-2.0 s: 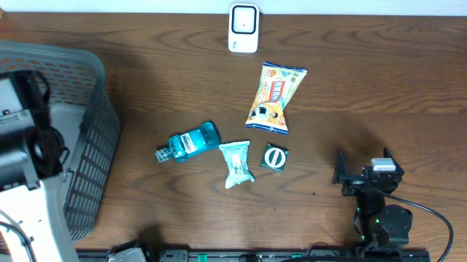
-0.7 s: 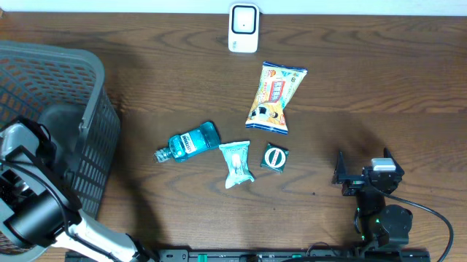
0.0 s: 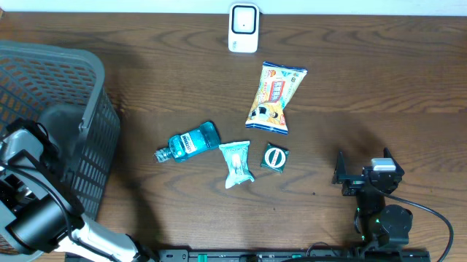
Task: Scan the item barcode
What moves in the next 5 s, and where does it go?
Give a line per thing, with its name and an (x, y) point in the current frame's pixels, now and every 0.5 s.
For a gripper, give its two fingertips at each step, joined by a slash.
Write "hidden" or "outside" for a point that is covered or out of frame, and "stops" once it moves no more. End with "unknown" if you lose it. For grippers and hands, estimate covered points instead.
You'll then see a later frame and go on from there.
small orange and white pack: hidden hidden hidden hidden (118, 70) (259, 98) (301, 124) (301, 136) (300, 141) (298, 146) (298, 148)
robot's left gripper: (22, 220)/(38, 200) (34, 213)/(35, 212) (42, 201)/(43, 200) (3, 115)/(3, 114) (135, 73)/(136, 73) (273, 104)/(274, 105) (309, 135)/(310, 136) (298, 129)/(302, 134) (271, 74)/(284, 86) outside/(218, 30) (99, 23)/(166, 53)

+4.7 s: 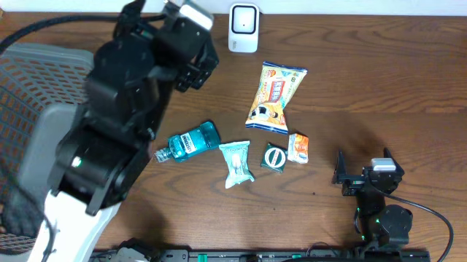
small orange and white pack: (298, 148) (298, 148) (298, 148) (298, 148) (298, 148) (298, 148) (298, 148) (298, 149) (295, 151) (290, 155) (252, 132)
robot's left gripper: outside/(201, 32) (63, 47)/(138, 72) outside/(80, 141) (12, 124)/(100, 132) (1, 167)/(93, 170) (10, 181)/(98, 181) (2, 214)/(93, 211) (8, 208)/(96, 206) (8, 208)/(96, 206) (8, 208)/(96, 206) (53, 170)/(124, 174)
robot's right gripper: (341, 150)/(382, 149) (341, 150)/(382, 149) (323, 153)/(350, 150) (309, 164)/(321, 162) (311, 163)/(332, 168) (315, 153)/(353, 164) (284, 147)/(318, 150) (286, 143)/(312, 146) (291, 150)/(298, 150) (296, 153)/(296, 153) (247, 131)/(247, 131)

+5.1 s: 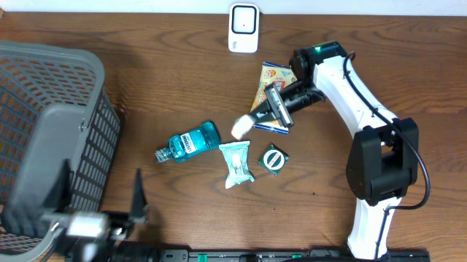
small orange and white pack: (243, 126) (235, 97) (235, 115) (247, 126) (259, 136) (266, 151) (266, 158) (280, 160) hidden hidden hidden
robot's left gripper: (74, 161)/(136, 167) (128, 155)/(173, 172) (134, 159)/(176, 176) (135, 162)/(177, 179) (139, 165)/(179, 182) (145, 167)/(182, 183) (152, 170)/(186, 185) (148, 143)/(184, 160) (157, 144)/(190, 164) stops
robot's right gripper: (242, 123)/(242, 123) (233, 93)/(233, 93) (232, 112)/(232, 112) (249, 126)/(249, 126) (261, 138)/(261, 139) (265, 154)/(265, 154) (262, 158)/(262, 158) (277, 160)/(277, 160) (284, 110)/(284, 110) (247, 59)/(247, 59) (251, 28)/(252, 28)

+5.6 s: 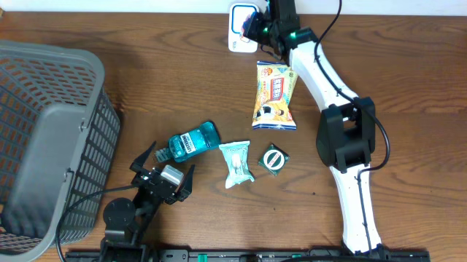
small orange and white pack: (249, 26) (314, 42) (441, 95) hidden (460, 148) stops
yellow snack bag: (276, 95) (276, 95) (276, 95) (276, 95) (276, 95) (276, 95) (279, 98) (281, 99) (269, 100) (257, 89) (251, 68)
robot's right gripper: (247, 25)/(247, 25) (319, 37)/(319, 37) (451, 89)/(453, 90) (460, 108)/outside (366, 67)/(398, 85) (270, 66)/(304, 70) (260, 101)/(290, 98) (273, 110)/(289, 106) (264, 118)/(264, 118) (248, 84)/(248, 84) (241, 73)/(241, 73)

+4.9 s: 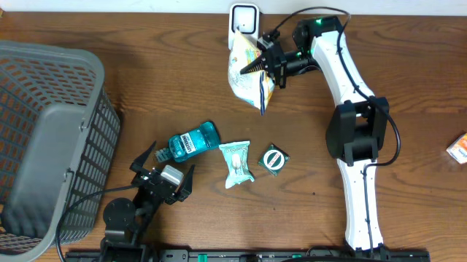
yellow snack bag: (250, 72) (256, 87) (260, 129) (260, 130) (266, 128) (289, 96) (283, 69) (268, 47) (275, 43) (350, 51) (442, 75)
robot's right gripper: (242, 75)/(242, 75) (251, 99)/(251, 99) (255, 138)/(255, 138) (251, 144)/(250, 143) (260, 138)/(260, 138) (286, 103)/(286, 103) (281, 76)/(281, 76) (257, 48)/(258, 48) (260, 52)/(260, 52) (363, 45)/(364, 45) (463, 84)/(463, 84)

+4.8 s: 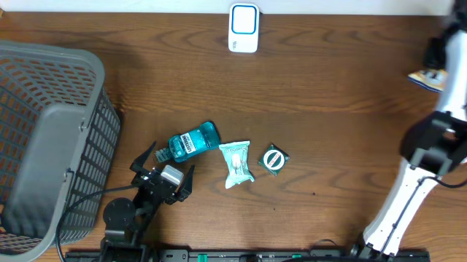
yellow snack bag: (436, 60) (452, 97) stops
dark green box with white circle: (274, 159) (274, 159) (274, 159) (274, 159) (274, 159) (274, 159) (277, 158) (273, 144) (271, 139) stops
robot's right gripper: (447, 64)/(447, 64) (442, 86)/outside (442, 28)/(465, 52) (325, 61)/(354, 62) (263, 131)/(284, 112) (259, 163)/(279, 140) (264, 168)/(281, 149) (261, 148)/(275, 139) (254, 123)/(284, 111) (253, 134)/(282, 122) (256, 143)/(279, 132)

